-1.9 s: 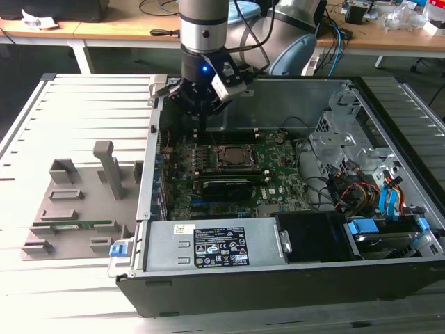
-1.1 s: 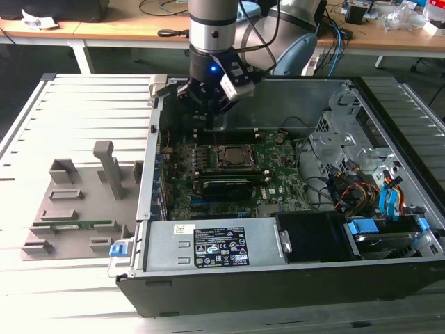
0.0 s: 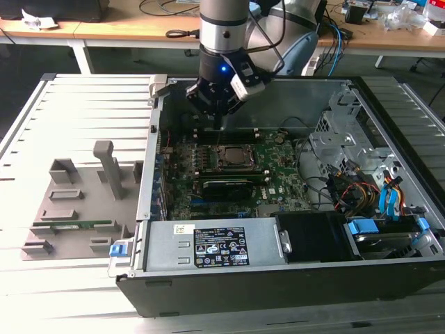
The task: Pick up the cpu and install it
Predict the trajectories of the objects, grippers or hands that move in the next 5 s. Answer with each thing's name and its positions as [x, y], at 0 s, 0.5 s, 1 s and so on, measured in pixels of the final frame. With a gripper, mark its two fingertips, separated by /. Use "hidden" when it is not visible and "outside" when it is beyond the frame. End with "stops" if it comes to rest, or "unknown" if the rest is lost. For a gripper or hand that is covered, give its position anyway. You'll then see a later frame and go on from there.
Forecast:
hooked metal CPU socket lever: [219, 136] [226, 138] [231, 139] [231, 139] [231, 139] [231, 139] [231, 140] [231, 140] stops
gripper: [216, 128]/[216, 128] [219, 128]/[218, 128] [220, 129]/[220, 129] [220, 132]/[220, 132] [219, 135]/[219, 135] [221, 135]/[221, 135] [224, 138]/[224, 138] [228, 139]/[228, 139] [234, 141]/[233, 141] [238, 143]/[238, 143] [239, 144]/[239, 144]

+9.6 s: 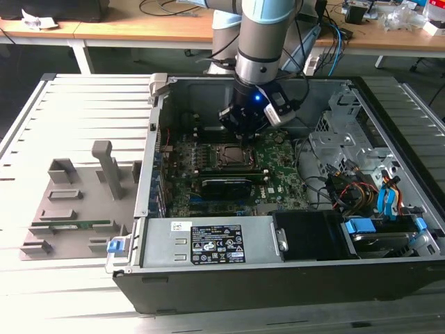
gripper: [243, 147]/[243, 147] [244, 147]/[244, 147] [245, 144]/[245, 144] [246, 145]/[245, 145] [246, 145]/[245, 145] [246, 146]/[246, 146] [247, 153]/[247, 153] [248, 162]/[248, 162] [242, 164]/[242, 164] [230, 166]/[230, 166] [225, 168]/[225, 168]

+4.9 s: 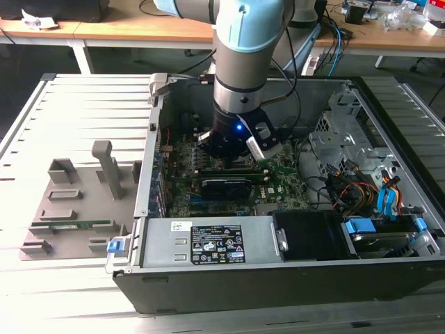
gripper: [226, 167]/[226, 168] [220, 170]/[219, 170] [213, 170]/[213, 170] [212, 168]/[211, 168] [211, 168]/[211, 168] [211, 167]/[210, 167] [211, 167]/[211, 167] [217, 165]/[217, 165] [222, 164]/[221, 164] [228, 161]/[228, 161] [230, 158]/[230, 158]

